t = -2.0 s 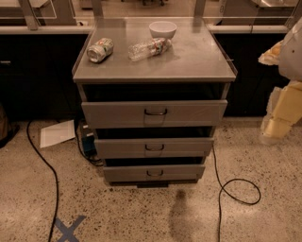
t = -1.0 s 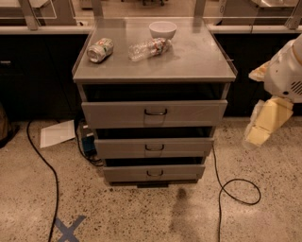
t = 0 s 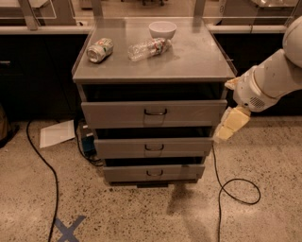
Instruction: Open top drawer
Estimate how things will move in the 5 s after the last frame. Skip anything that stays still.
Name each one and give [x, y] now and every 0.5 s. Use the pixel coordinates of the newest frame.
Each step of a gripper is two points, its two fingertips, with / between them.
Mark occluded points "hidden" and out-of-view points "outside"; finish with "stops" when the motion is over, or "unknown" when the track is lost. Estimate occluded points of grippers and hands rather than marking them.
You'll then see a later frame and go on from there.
robot gripper with yellow fingers: [225, 85]/[216, 140] [218, 80]/[207, 132] [210, 73]/[197, 121] [198, 77]/[194, 124] [194, 82]/[191, 127] [193, 86]/[188, 129] [192, 90]/[185, 132] [186, 94]/[180, 136] [183, 98]/[177, 138] [183, 95]/[177, 135] [183, 92]/[176, 131]

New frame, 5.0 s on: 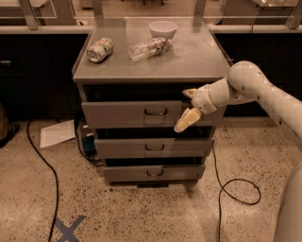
grey top drawer: [154, 109] [154, 109] [154, 109] [154, 109] [154, 110] [155, 113] [155, 116] [155, 117] [155, 120] stops
robot gripper with yellow fingers: [183, 92]/[176, 131] [179, 95]/[174, 133] [177, 98]/[173, 137] [174, 96]/[171, 133] [172, 97]/[170, 135] [170, 101]/[169, 139] [167, 104]/[168, 143] [167, 106]/[169, 145] [168, 110]/[170, 148] stops

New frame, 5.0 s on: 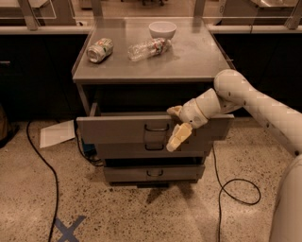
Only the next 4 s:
grey top drawer: [155, 121] [156, 126] [156, 127] [156, 129] [156, 133] [156, 133] [157, 135] [158, 143] [158, 143]
robot gripper with yellow fingers: [167, 111]/[170, 150] [168, 119]/[173, 158] [167, 120]/[172, 160] [168, 123]/[174, 164] [172, 127]/[181, 169] [168, 130]/[178, 172] [166, 133]/[177, 174] [164, 144]/[180, 186] [162, 145]/[178, 188]

